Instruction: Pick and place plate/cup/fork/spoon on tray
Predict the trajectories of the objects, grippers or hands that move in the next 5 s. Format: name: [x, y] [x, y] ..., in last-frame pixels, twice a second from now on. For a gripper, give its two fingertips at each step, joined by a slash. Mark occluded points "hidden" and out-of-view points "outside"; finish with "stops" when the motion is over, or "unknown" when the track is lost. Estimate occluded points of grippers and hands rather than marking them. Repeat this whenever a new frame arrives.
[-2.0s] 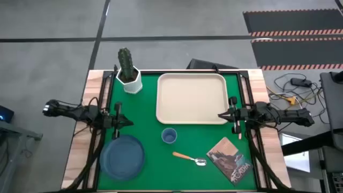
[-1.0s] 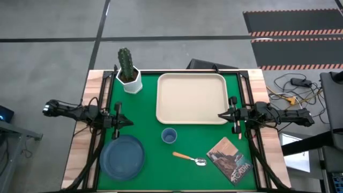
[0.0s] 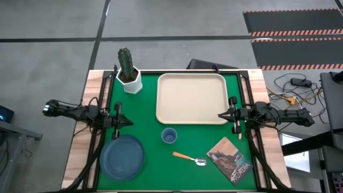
robot's left gripper: [133, 124]/[133, 124] [133, 124]/[133, 124] [128, 122]/[128, 122] [119, 116]/[119, 116] [123, 108]/[123, 108] [126, 106]/[126, 106] stops
robot's right gripper: [218, 116]/[218, 116] [218, 116]/[218, 116] [220, 113]/[220, 113] [220, 108]/[220, 108] [214, 103]/[214, 103] [195, 104]/[195, 104] [176, 109]/[176, 109] [167, 127]/[167, 127] [166, 127]/[166, 126] [165, 132]/[165, 126] [165, 130]/[165, 129]

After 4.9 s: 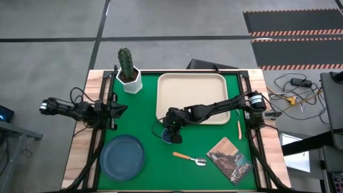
blue cup: [169, 136] [166, 132] [170, 87] [173, 83] [172, 82] [167, 82] stops
robot's right gripper: [165, 130]/[165, 128] [164, 120]/[164, 120] [173, 77]/[173, 77] [176, 73]/[176, 73] [175, 75]/[176, 75] [175, 73]/[177, 71] [170, 72]/[172, 70] [176, 115]/[176, 111] [188, 143]/[187, 139] [166, 145]/[165, 140] [149, 154]/[147, 150]

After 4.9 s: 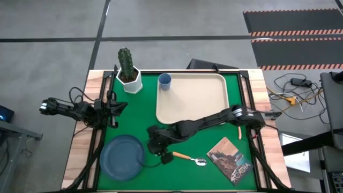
blue plate: [122, 158] [122, 158] [122, 158] [123, 153] [129, 146] [141, 139] [161, 125] [182, 110] [192, 100] [197, 96] [195, 98]
robot's right gripper: [151, 151]/[149, 147] [145, 161]/[142, 157] [143, 164]/[140, 161] [142, 163]/[141, 162] [142, 161]/[142, 161] [153, 152]/[153, 152] [169, 144]/[169, 144] [186, 129]/[186, 129] [193, 114]/[193, 114] [191, 112]/[191, 112] [186, 116]/[186, 115]

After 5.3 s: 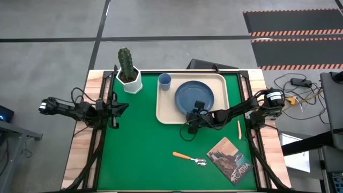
spoon with wooden handle: [190, 159] [190, 159] [190, 159] [190, 159] [190, 159] [190, 159] [190, 159] [190, 159] [190, 158] [190, 149] [184, 124]
robot's left gripper: [128, 105]/[128, 105] [128, 105]/[128, 105] [125, 109]/[125, 109] [138, 116]/[138, 116] [170, 131]/[170, 131] [184, 144]/[184, 144] [191, 155]/[191, 155] [189, 156]/[189, 161] [186, 156]/[186, 161] [185, 156]/[185, 157] [177, 121]/[178, 122]
robot's right gripper: [184, 116]/[185, 113] [185, 132]/[185, 127] [191, 138]/[191, 135] [206, 127]/[206, 125] [221, 121]/[221, 119] [228, 116]/[228, 115] [227, 114]/[227, 112] [227, 114]/[227, 112] [227, 114]/[227, 113] [227, 114]/[227, 113] [231, 111]/[231, 109]

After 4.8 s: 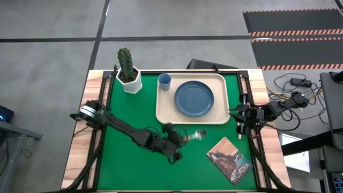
spoon with wooden handle: [191, 137] [173, 104] [167, 103] [166, 104] [168, 106] [170, 108] stops
robot's left gripper: [185, 139]/[186, 140] [171, 110]/[172, 111] [168, 108]/[169, 108] [166, 108]/[167, 108] [165, 108]/[167, 108] [166, 108]/[168, 108] [172, 111]/[174, 112] [175, 108]/[176, 109] [172, 110]/[172, 110] [170, 110]/[174, 111] [169, 111]/[172, 111]

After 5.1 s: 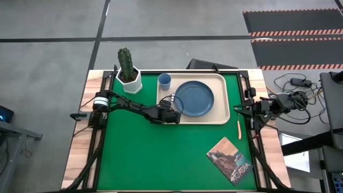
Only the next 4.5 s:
robot's left gripper: [169, 111]/[171, 111] [169, 108]/[169, 109] [168, 107]/[168, 107] [169, 111]/[169, 111] [171, 112]/[171, 112] [170, 110]/[170, 110] [172, 109]/[172, 109] [174, 101]/[174, 101] [173, 100]/[173, 100] [172, 98]/[172, 98]

